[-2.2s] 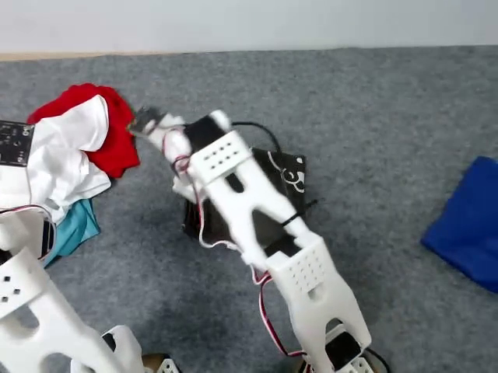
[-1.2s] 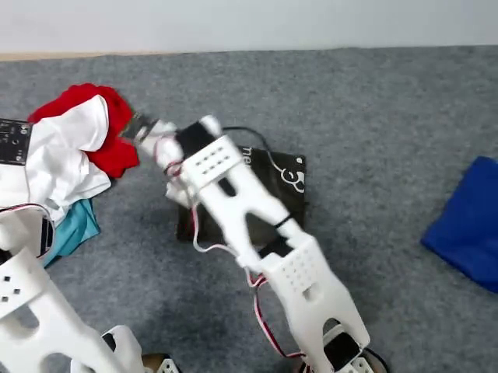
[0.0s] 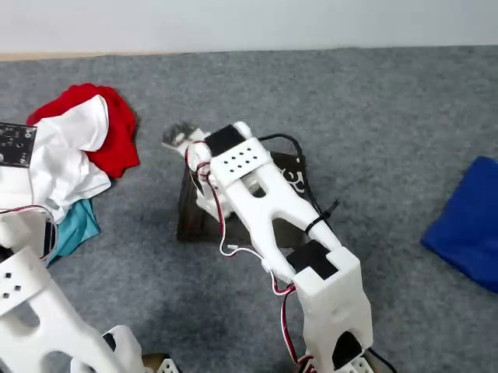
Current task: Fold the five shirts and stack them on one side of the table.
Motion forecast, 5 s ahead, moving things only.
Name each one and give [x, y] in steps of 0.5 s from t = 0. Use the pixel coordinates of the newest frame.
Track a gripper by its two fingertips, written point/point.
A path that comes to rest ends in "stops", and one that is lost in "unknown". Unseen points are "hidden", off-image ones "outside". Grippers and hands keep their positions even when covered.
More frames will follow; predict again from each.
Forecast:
dark olive printed shirt: [242, 196] [240, 197] [240, 198] [240, 198] [240, 198] [241, 198] [257, 198] [297, 203] [319, 198] [335, 190] [335, 190]
left gripper: [45, 224]/[40, 222] [45, 224]/[40, 222] [45, 224]/[40, 222] [46, 224]/[40, 223] [46, 225]/[40, 223] [46, 225]/[40, 223] [46, 225]/[40, 223] [46, 225]/[40, 223] [48, 228]/[43, 226] [51, 232]/[45, 231] [51, 232]/[45, 231]
right gripper: [219, 219]/[224, 215] [191, 236]/[196, 232] [209, 194]/[215, 190] [249, 174]/[265, 171] [256, 194]/[278, 188] [259, 200]/[271, 196] [279, 196]/[287, 194] [329, 185]/[337, 186] [350, 173]/[362, 176] [361, 162]/[378, 166] [346, 159]/[369, 169]

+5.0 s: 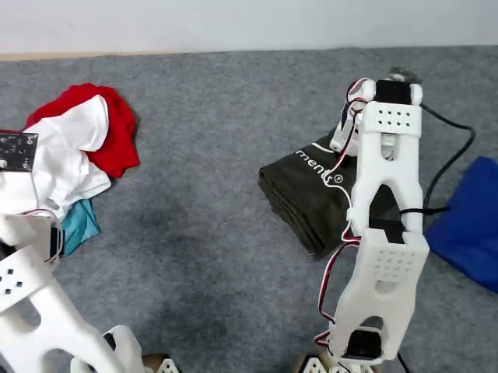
dark olive printed shirt: [335, 190] [335, 190] [335, 190] [338, 186] [390, 193] [443, 200] [479, 208] [494, 213] [496, 224] stops
right gripper: [346, 159]/[369, 169] [328, 177]/[352, 187] [331, 183]/[342, 188] [341, 180]/[348, 183] [401, 183]/[407, 187] [461, 186]/[467, 190] [495, 202]/[496, 206] outside outside [493, 219]/[496, 226] [477, 220]/[484, 227]

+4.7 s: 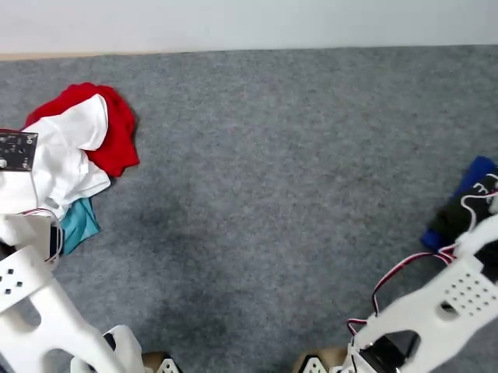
white printed shirt: [43, 177] [43, 177] [43, 177] [43, 177] [43, 177] [43, 177] [43, 177] [43, 177] [43, 177] [43, 177] [88, 175]
left gripper: [51, 232]/[45, 231] [51, 232]/[45, 231] [58, 230]/[53, 228] [65, 227]/[60, 225] [65, 227]/[60, 225] [66, 226]/[60, 225] [66, 225]/[60, 224] [66, 224]/[60, 223] [77, 202]/[49, 203] [38, 205]/[16, 208] [56, 177]/[46, 180]
right gripper: [493, 219]/[496, 226] [466, 221]/[475, 227] [461, 208]/[469, 214] [457, 196]/[464, 200] [453, 203]/[460, 208] outside outside outside [441, 221]/[448, 224] [412, 249]/[419, 252] [408, 255]/[415, 258]

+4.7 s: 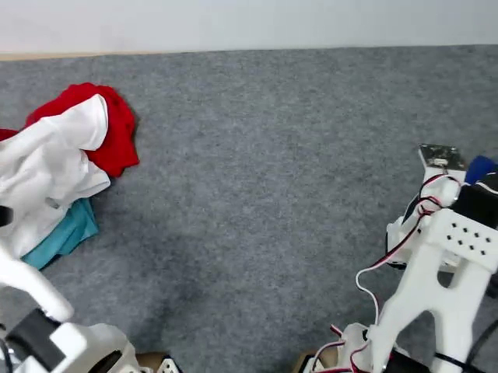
white printed shirt: [43, 177] [118, 174] [194, 171] [294, 188] [265, 198] [265, 198] [264, 197] [263, 194] [264, 186] [267, 185] [260, 184]
left gripper: [11, 214]/[0, 218] [85, 152]/[77, 154] [160, 91]/[153, 91] [230, 101]/[223, 100] [174, 169]/[165, 167] [164, 165]/[142, 162] [163, 166]/[140, 163] [170, 170]/[145, 165] [211, 193]/[185, 181] [259, 250]/[234, 228] [241, 250]/[220, 230]
right gripper: [408, 255]/[415, 258] [408, 255]/[415, 258] [408, 255]/[415, 258] [408, 255]/[415, 258] [393, 253]/[402, 256] [334, 264]/[354, 254] [331, 237]/[348, 229] [337, 202]/[350, 197] [385, 149]/[395, 150] [440, 145]/[459, 149] [437, 146]/[456, 150]

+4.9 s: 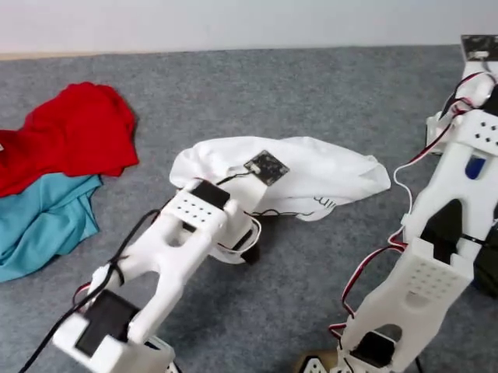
white printed shirt: [267, 185] [233, 181] [200, 178] [173, 180] [173, 208] [177, 211] [178, 211] [178, 211] [181, 162] [206, 123] [184, 123]
left gripper: [254, 260]/[232, 239] [188, 210]/[171, 197] [122, 161]/[111, 156] [76, 134]/[68, 135] [103, 193]/[97, 194] [111, 200]/[104, 201] [113, 202]/[106, 203] [113, 202]/[106, 203] [75, 123]/[68, 124] [56, 96]/[48, 97] [22, 83]/[18, 88]
right gripper: [440, 145]/[459, 149] [425, 151]/[444, 155] [410, 158]/[429, 161] [383, 163]/[402, 164] [312, 160]/[331, 155] [257, 186]/[275, 175] [232, 183]/[250, 170] [239, 183]/[245, 178] [275, 92]/[281, 89] [362, 59]/[368, 55] [361, 55]/[369, 51]

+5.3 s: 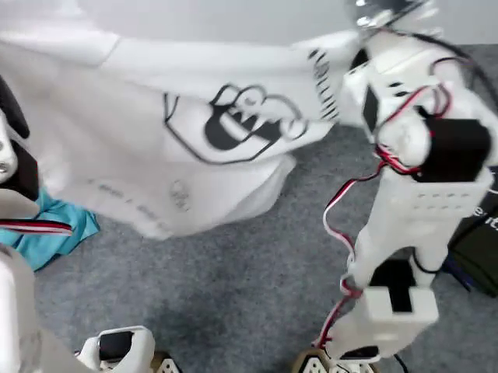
white printed shirt: [171, 123] [196, 155] [219, 179] [237, 176] [251, 173] [251, 173] [251, 172] [251, 171] [252, 169] [251, 162] [231, 188]
left gripper: [2, 76]/[0, 82] [92, 70]/[88, 72] [170, 72]/[161, 70] [198, 110]/[178, 102] [226, 154]/[199, 141] [246, 221]/[224, 203] [232, 258]/[213, 239] [224, 252]/[209, 238] [219, 242]/[213, 237] [198, 225]/[192, 219] [128, 222]/[122, 217]
right gripper: [361, 53]/[369, 49] [342, 122]/[349, 118] [331, 176]/[338, 173] [354, 172]/[360, 169] [372, 169]/[378, 167] [371, 172]/[378, 170] [373, 171]/[379, 169] [373, 172]/[379, 169] [375, 167]/[381, 165] [374, 167]/[381, 165] [369, 177]/[385, 171]

